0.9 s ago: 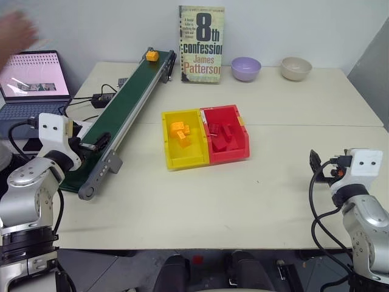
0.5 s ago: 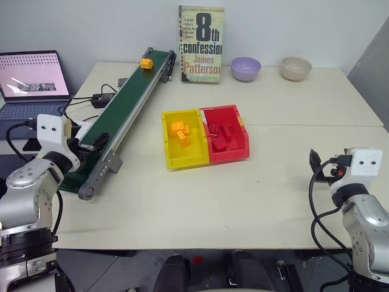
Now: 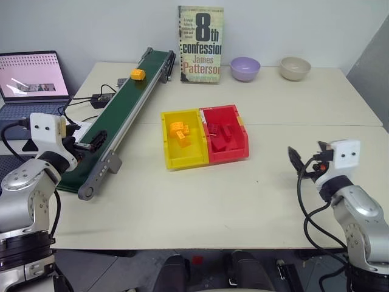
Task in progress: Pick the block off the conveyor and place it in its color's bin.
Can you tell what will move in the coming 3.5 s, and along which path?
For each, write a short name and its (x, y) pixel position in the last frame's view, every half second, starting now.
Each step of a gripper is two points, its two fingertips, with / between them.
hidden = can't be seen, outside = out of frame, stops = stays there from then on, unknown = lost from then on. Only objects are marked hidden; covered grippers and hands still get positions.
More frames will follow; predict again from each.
yellow-orange toy block: (138, 74) (130, 87) (119, 101) (106, 117) (94, 129) (107, 129) (148, 121) (182, 115)
left gripper: (105, 132)/(70, 125) (111, 128)/(80, 123) (119, 121)/(90, 117) (120, 119)/(92, 116) (110, 125)/(85, 123) (122, 125)/(103, 123) (164, 120)/(151, 115) (199, 117)/(191, 109)
right gripper: (289, 147)/(318, 141) (232, 156)/(248, 133) (217, 155)/(230, 127) (215, 151)/(231, 124) (215, 147)/(231, 122) (219, 148)/(235, 124) (225, 155)/(245, 131) (230, 158)/(253, 136)

